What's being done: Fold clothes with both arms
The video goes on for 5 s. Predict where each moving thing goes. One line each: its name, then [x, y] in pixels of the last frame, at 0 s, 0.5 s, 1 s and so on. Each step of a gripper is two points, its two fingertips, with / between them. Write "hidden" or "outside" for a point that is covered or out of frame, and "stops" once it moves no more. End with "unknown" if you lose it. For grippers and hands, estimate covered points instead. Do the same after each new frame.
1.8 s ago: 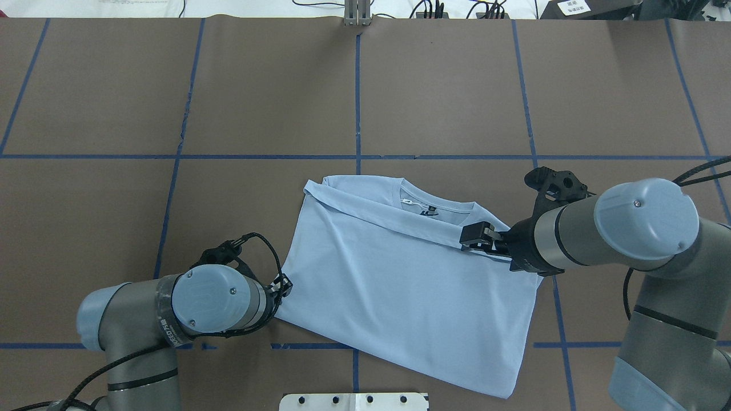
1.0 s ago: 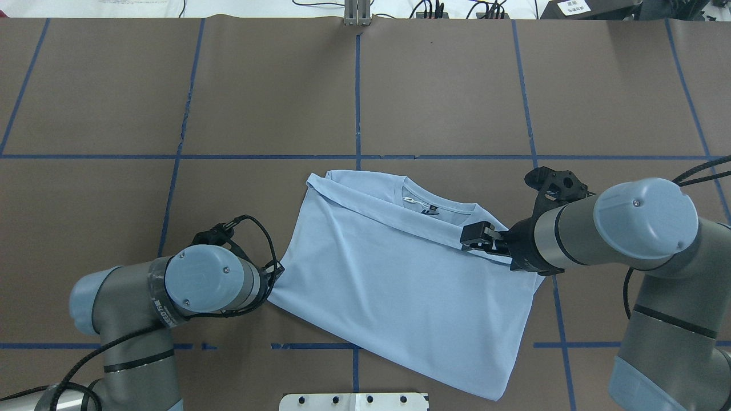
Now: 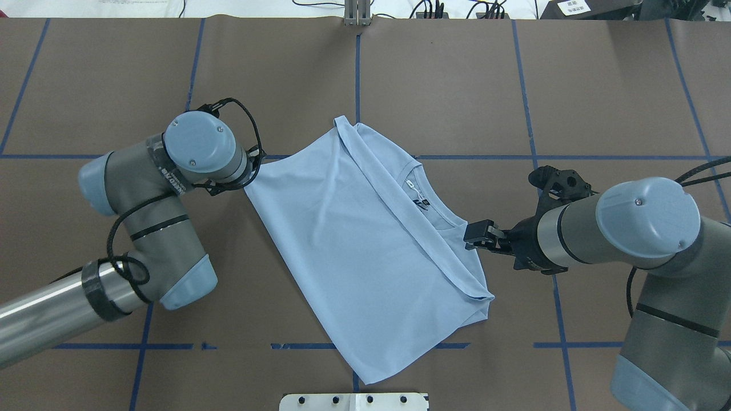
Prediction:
light blue T-shirt: [370, 248] [367, 232] [364, 217] [361, 209] stops
robot's left gripper: [243, 179]/[244, 178] [264, 136]/[264, 136] [295, 109]/[296, 109] [302, 96]/[303, 96] [257, 77]/[288, 68] [215, 92]/[256, 83] [211, 124]/[253, 116] [210, 139]/[253, 132] [212, 145]/[255, 137] stops
robot's right gripper: [469, 245]/[513, 263] [471, 244]/[514, 262] [471, 244]/[514, 262] [469, 244]/[513, 262] [465, 246]/[509, 262] [427, 246]/[471, 258] [403, 260]/[447, 260] [388, 285]/[431, 274] [393, 294]/[429, 278] [400, 298]/[422, 287] [408, 295]/[415, 291]

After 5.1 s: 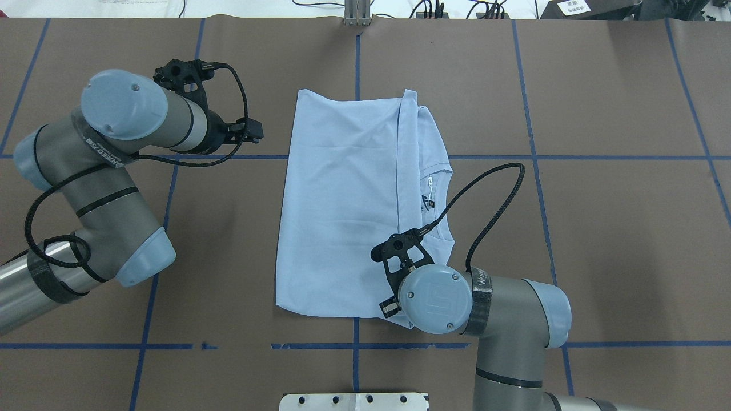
light blue T-shirt: [360, 208] [360, 208] [363, 209] [367, 212] [372, 214] stops
robot's right gripper: [408, 295]/[415, 291] [410, 293]/[415, 290] [423, 284]/[424, 283] [459, 294]/[460, 294] [446, 264]/[476, 257] [417, 243]/[459, 232] [431, 249]/[473, 236] [435, 252]/[476, 239] [434, 258]/[475, 245] [444, 250]/[485, 238] [470, 225]/[511, 210]

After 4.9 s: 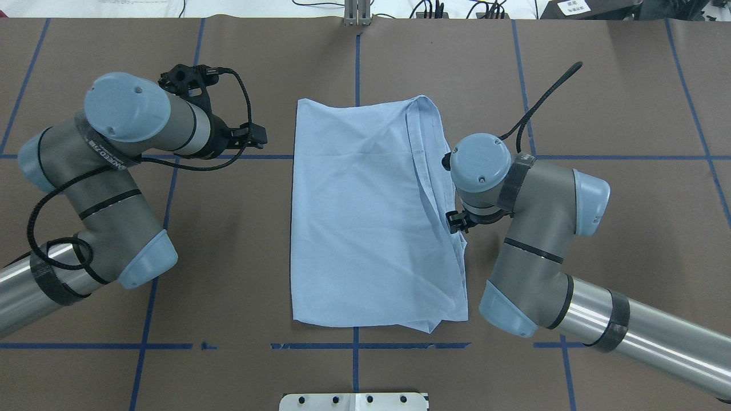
robot's left gripper: [217, 152]/[259, 144] [218, 151]/[260, 144] [218, 152]/[260, 144] [218, 152]/[260, 144] [219, 152]/[261, 145] [225, 157]/[266, 149] [232, 163]/[273, 153] [258, 211]/[298, 192] [284, 292]/[321, 268] [282, 327]/[316, 302] [289, 326]/[312, 309]
robot's right gripper: [467, 228]/[508, 213] [451, 208]/[493, 194] [418, 196]/[457, 182] [427, 203]/[465, 190] [437, 196]/[476, 182] [454, 190]/[493, 175] [437, 174]/[477, 160] [428, 181]/[471, 171] [440, 198]/[486, 194] [433, 203]/[480, 201] [432, 203]/[479, 202]

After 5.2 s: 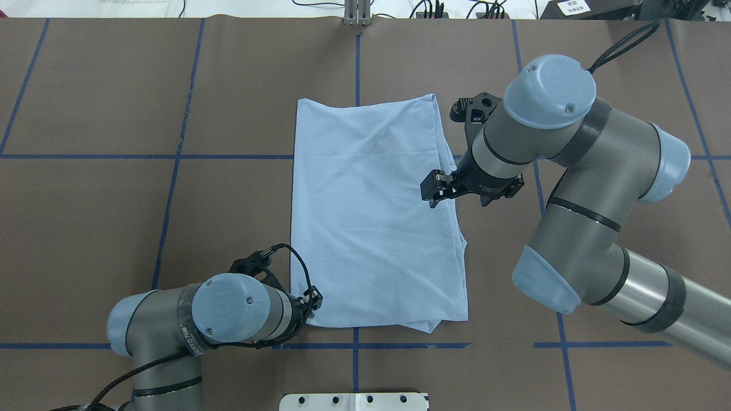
robot's left gripper: [291, 326]/[312, 311] [299, 323]/[306, 318] [306, 319]/[306, 319] stops
robot's right gripper: [433, 204]/[480, 202] [436, 205]/[482, 203] [438, 208]/[485, 208] [416, 250]/[463, 261] [403, 295]/[446, 315] [417, 308]/[458, 331] [420, 310]/[461, 332] [413, 305]/[453, 327] [414, 305]/[454, 327] [417, 307]/[454, 328] [420, 310]/[448, 325]

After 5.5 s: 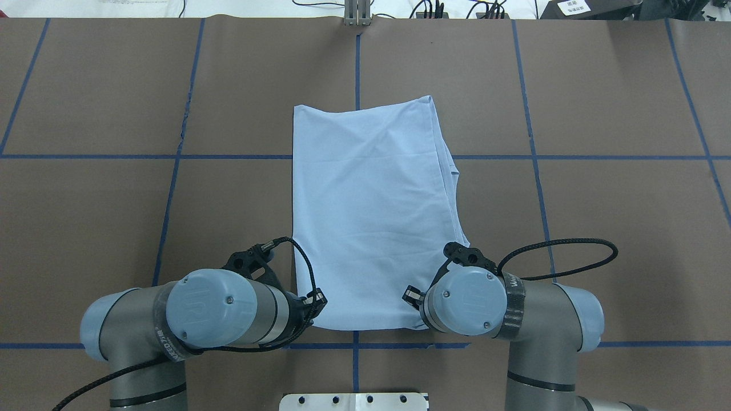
light blue T-shirt: [376, 219] [376, 219] [373, 226] [367, 264] [364, 262] [364, 241] [363, 230] [360, 221] [357, 213] stops
robot's left gripper: [309, 319]/[309, 319] [309, 319]/[309, 319] [305, 324]/[306, 323] [290, 363]/[290, 362] [290, 365]/[291, 365] [281, 296]/[282, 295] [285, 245]/[285, 245] [287, 167]/[287, 167] [266, 145]/[291, 130] [237, 139]/[275, 120] [214, 134]/[253, 117]
robot's right gripper: [428, 311]/[433, 314] [428, 308]/[430, 309] [425, 312]/[427, 313] [426, 347]/[427, 348] [416, 333]/[418, 333] [420, 262]/[421, 263] [415, 221]/[416, 222] [400, 162]/[403, 164] [390, 115]/[421, 135] [384, 133]/[421, 153] [379, 170]/[418, 185]

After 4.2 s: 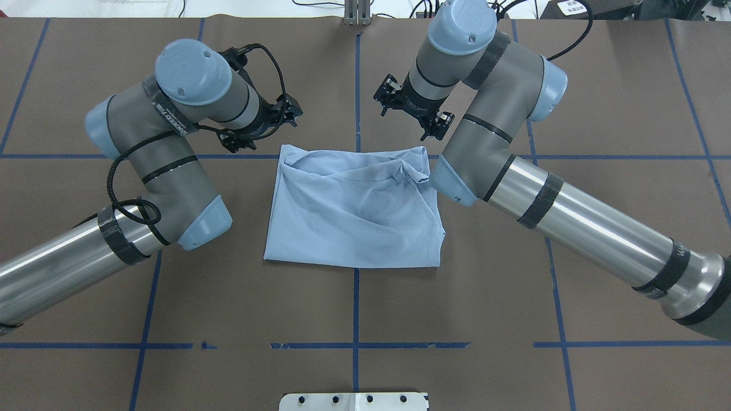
robot's left gripper: [256, 144]/[291, 124] [219, 135]/[259, 117] [213, 134]/[252, 118] [212, 136]/[252, 119] [211, 137]/[251, 121] [212, 137]/[252, 121] [212, 138]/[252, 121] [211, 138]/[251, 121] [212, 138]/[251, 121] [212, 138]/[252, 121] [206, 132]/[247, 118]
robot's right gripper: [386, 115]/[422, 138] [382, 154]/[421, 171] [379, 179]/[419, 193] [392, 183]/[433, 190] [405, 178]/[446, 181] [408, 176]/[449, 177] [410, 173]/[451, 174] [400, 187]/[441, 190] [411, 178]/[451, 181] [425, 162]/[465, 164] [447, 121]/[489, 122]

